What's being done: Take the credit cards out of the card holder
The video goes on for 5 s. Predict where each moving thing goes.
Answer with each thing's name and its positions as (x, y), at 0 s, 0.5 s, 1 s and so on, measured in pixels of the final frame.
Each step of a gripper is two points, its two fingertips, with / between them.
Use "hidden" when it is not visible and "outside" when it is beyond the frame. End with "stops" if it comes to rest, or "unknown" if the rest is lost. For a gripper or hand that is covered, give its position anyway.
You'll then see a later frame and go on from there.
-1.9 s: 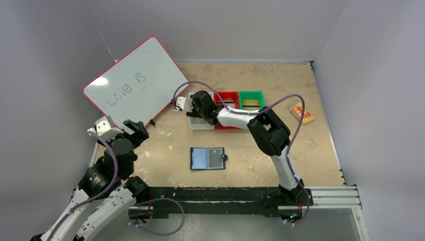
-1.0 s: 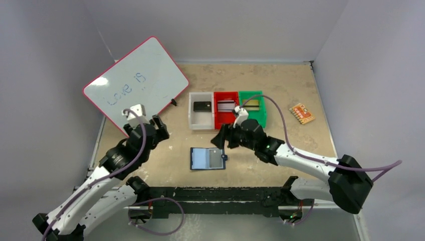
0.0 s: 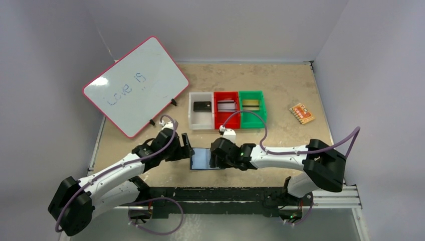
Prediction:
robot's left gripper: (180, 155)/(194, 152) (185, 158)/(196, 156) (188, 161)/(196, 160) (191, 161)/(194, 161) stops

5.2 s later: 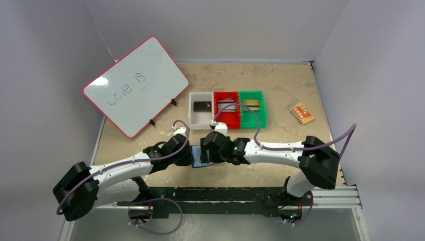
robot's left gripper: (193, 160)/(194, 160) (193, 160)/(194, 160) (189, 155)/(195, 155) (191, 155)/(198, 154) (191, 157)/(197, 157) (194, 157)/(196, 156) (195, 156)/(196, 156) (195, 156)/(196, 156) (192, 154)/(196, 153) (202, 152)/(205, 151) (201, 152)/(205, 152)
robot's right gripper: (201, 158)/(217, 156) (203, 157)/(219, 156) (204, 153)/(214, 153) (203, 150)/(209, 151) (204, 154)/(209, 154) (205, 154)/(209, 155) (210, 155)/(210, 155) (212, 156)/(212, 156) stops

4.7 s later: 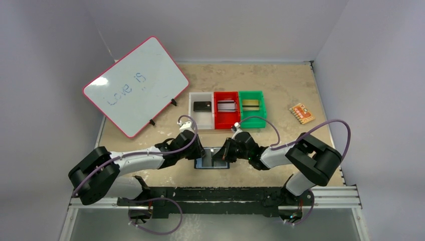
black credit card: (207, 158) (208, 157) (209, 157) (210, 158) (211, 157) (211, 157) (213, 157) (213, 156) (214, 155) (215, 154) (216, 151)
robot's left gripper: (202, 153)/(205, 152) (201, 152)/(204, 152) (201, 153)/(203, 153) (201, 154)/(202, 154) (200, 152)/(204, 152) (205, 159)/(208, 159) (205, 159)/(207, 159) (200, 157)/(203, 157) (197, 154)/(201, 154) (196, 153)/(201, 153) (193, 151)/(200, 151)

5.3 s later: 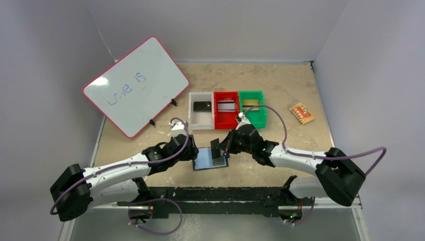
black credit card: (216, 148) (214, 147) (209, 139) hidden hidden hidden hidden hidden hidden hidden hidden
robot's left gripper: (189, 150)/(198, 150) (187, 146)/(195, 146) (171, 140)/(186, 137) (150, 129)/(167, 124) (133, 127)/(151, 119) (131, 128)/(149, 120) (124, 130)/(142, 120) stops
robot's right gripper: (218, 146)/(218, 146) (216, 144)/(216, 144) (211, 136)/(211, 136) (209, 119)/(209, 119) (200, 109)/(200, 109) (202, 106)/(202, 106) (201, 104)/(201, 104) (199, 102)/(199, 101) (201, 104)/(201, 103) (199, 104)/(199, 101) (201, 99)/(203, 94)

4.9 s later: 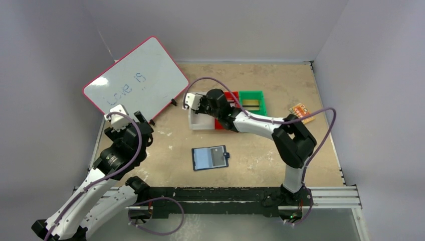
robot's left gripper: (124, 130)/(142, 120) (126, 130)/(144, 120) (142, 128)/(161, 122) (142, 127)/(161, 122) (139, 126)/(158, 121) (161, 128)/(178, 123) (185, 144)/(200, 142) (182, 155)/(196, 152) (186, 159)/(198, 157) (189, 158)/(199, 157) (190, 159)/(198, 158)
robot's right gripper: (200, 101)/(201, 97) (211, 96)/(229, 87) (217, 130)/(230, 128) (212, 141)/(224, 143) (203, 155)/(211, 155) (214, 154)/(225, 155) (217, 152)/(226, 154) (216, 152)/(224, 154) (218, 155)/(225, 156) (218, 154)/(221, 155) (220, 156)/(224, 157)

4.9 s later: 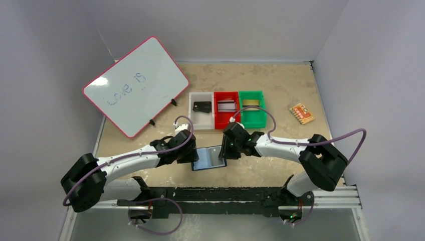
robot's left gripper: (190, 159)/(198, 158) (191, 158)/(198, 158) (191, 159)/(197, 158) (192, 159)/(198, 158) (192, 159)/(197, 158) (193, 158)/(198, 158) (188, 158)/(197, 157) (191, 158)/(197, 158) (192, 158)/(197, 158) (192, 158)/(197, 158) (180, 156)/(192, 153)
robot's right gripper: (220, 156)/(224, 157) (220, 154)/(221, 154) (217, 152)/(220, 153) (218, 156)/(222, 156) (219, 155)/(221, 156) (217, 155)/(221, 156) (218, 156)/(220, 156) (216, 156)/(218, 156) stops

